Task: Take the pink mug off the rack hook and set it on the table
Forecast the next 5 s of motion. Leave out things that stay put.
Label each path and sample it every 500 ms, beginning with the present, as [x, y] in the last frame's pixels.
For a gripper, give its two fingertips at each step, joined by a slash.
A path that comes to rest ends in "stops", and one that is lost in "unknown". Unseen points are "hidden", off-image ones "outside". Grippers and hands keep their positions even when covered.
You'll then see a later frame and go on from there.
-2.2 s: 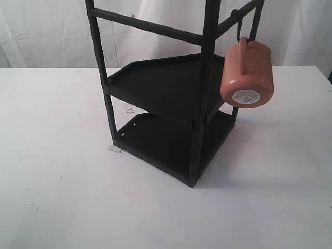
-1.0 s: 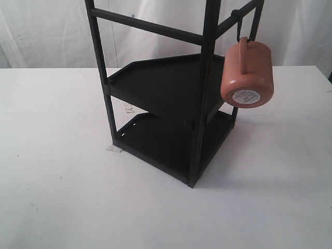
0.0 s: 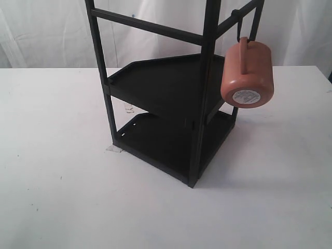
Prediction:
pink mug: [247, 74] [247, 74] [247, 74] [247, 74] [247, 74] [247, 74] [247, 74] [247, 74] [247, 74] [250, 73] [263, 69]
robot's right gripper: outside outside outside [296, 142]/[296, 142] [308, 106]/[308, 106] [259, 52]/[259, 52] [224, 59]/[244, 61] [228, 58]/[249, 58] [231, 51]/[247, 51] [233, 56]/[241, 56] [235, 55]/[239, 55]

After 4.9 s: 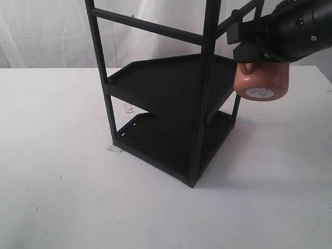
pink mug: [261, 70] [267, 63] [284, 48] [309, 18] [331, 39] [319, 105] [287, 121] [262, 137] [247, 152] [243, 159] [244, 161]
robot's right gripper: [235, 57]/[238, 57] [239, 46]/[243, 46] [256, 44]/[260, 44] outside [305, 56]/[310, 54] [300, 91]/[304, 90] [259, 120]/[263, 119] [226, 157]/[229, 155] [217, 168]/[220, 167] [214, 171]/[222, 165] [212, 173]/[220, 166]

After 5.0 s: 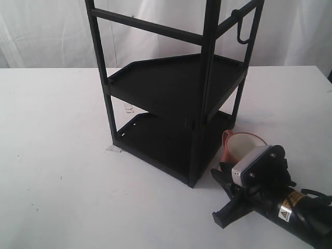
robot's right gripper: [212, 173]/[220, 166] [213, 192]/[219, 187] [226, 161]/[226, 161] outside outside outside [315, 76]/[315, 76] outside outside outside outside

